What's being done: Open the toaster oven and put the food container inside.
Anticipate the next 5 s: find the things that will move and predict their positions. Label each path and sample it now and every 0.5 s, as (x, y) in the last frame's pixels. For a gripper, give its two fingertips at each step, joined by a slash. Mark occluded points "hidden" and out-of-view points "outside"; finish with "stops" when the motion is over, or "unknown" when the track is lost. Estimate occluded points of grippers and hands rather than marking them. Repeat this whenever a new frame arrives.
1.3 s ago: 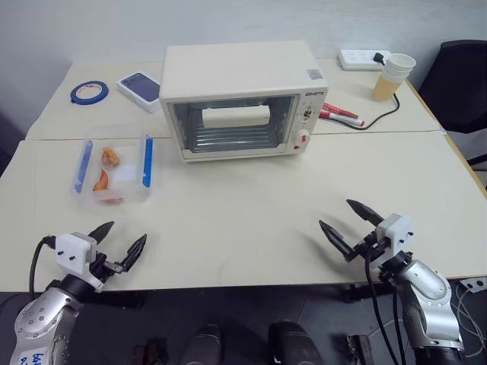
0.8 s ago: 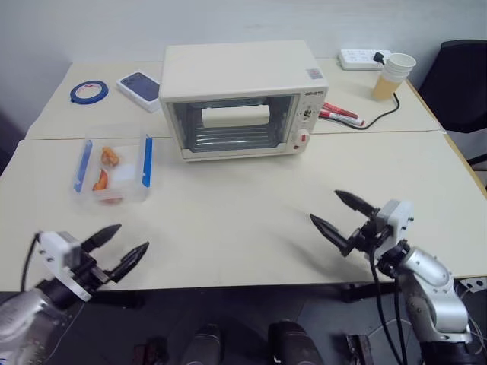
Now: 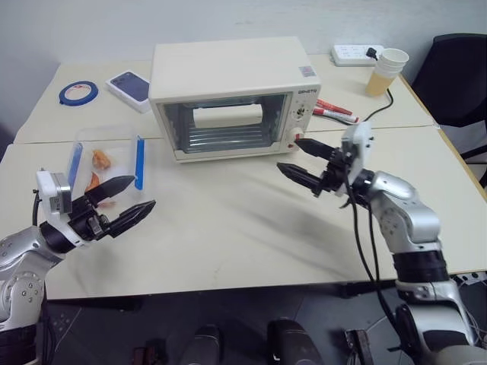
glass toaster oven door with white handle: (227, 126) (226, 136) (226, 145) (223, 153) (225, 163) (230, 177) (228, 182) (240, 182) (236, 182) stops
clear food container with blue clips and chicken pieces: (106, 171) (104, 172) (101, 172) (98, 174) (99, 174) (104, 172) (100, 173) (118, 167) (110, 169) (117, 166) (123, 164)
left gripper: (135, 177)/(156, 201) (126, 163)/(144, 181) (116, 148)/(133, 161) (126, 134)/(137, 141) (178, 151)/(181, 155) (194, 184)/(197, 187) (172, 176)/(182, 187) (2, 252)/(45, 254) (69, 212)/(101, 196) (90, 200)/(111, 192) (111, 189)/(121, 187)
right gripper: (276, 163)/(294, 141) (265, 174)/(282, 147) (254, 184)/(269, 153) (245, 193)/(257, 158) (266, 216)/(278, 183) (303, 228)/(320, 198) (294, 211)/(310, 178) (265, 209)/(277, 168) (270, 219)/(280, 178) (272, 225)/(281, 184) (275, 231)/(283, 191)

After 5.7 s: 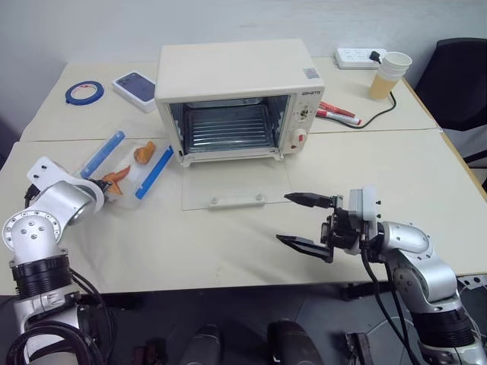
glass toaster oven door with white handle: (236, 182) (236, 182) (236, 182) (236, 182) (236, 182) (236, 182) (236, 182) (235, 182) (233, 182) (231, 182) (224, 181)
clear food container with blue clips and chicken pieces: (126, 166) (120, 169) (103, 179) (163, 174) (228, 171) (230, 167) (232, 166) (234, 162) (230, 149) (225, 135) (219, 122)
left gripper: (110, 182)/(112, 185) (99, 181)/(101, 184) (66, 179)/(68, 182) (125, 170)/(127, 174) (192, 163)/(193, 167) (180, 158)/(184, 163) (164, 154)/(174, 161) (162, 171)/(169, 183) (186, 169)/(191, 176) (210, 167)/(212, 170) (213, 149)/(215, 152)
right gripper: (275, 236)/(284, 196) (275, 240)/(284, 200) (278, 242)/(285, 202) (299, 239)/(314, 204) (324, 236)/(347, 205) (327, 239)/(350, 210) (328, 238)/(347, 210) (318, 226)/(330, 206) (293, 194)/(299, 182) (268, 161)/(269, 158) (266, 132)/(267, 129)

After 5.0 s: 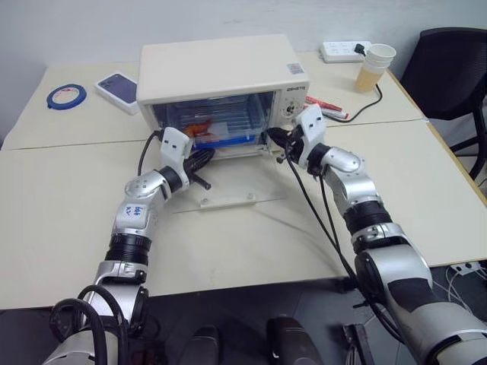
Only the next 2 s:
glass toaster oven door with white handle: (224, 181) (224, 181) (221, 161) (217, 136) (215, 125)
left gripper: (213, 149)/(215, 152) (202, 158)/(205, 161) (177, 177)/(179, 180) (155, 191)/(157, 194) (148, 192)/(149, 195)
right gripper: (266, 132)/(267, 129) (280, 172)/(282, 169) (284, 159)/(285, 156) (268, 130)/(270, 127) (259, 119)/(261, 116)

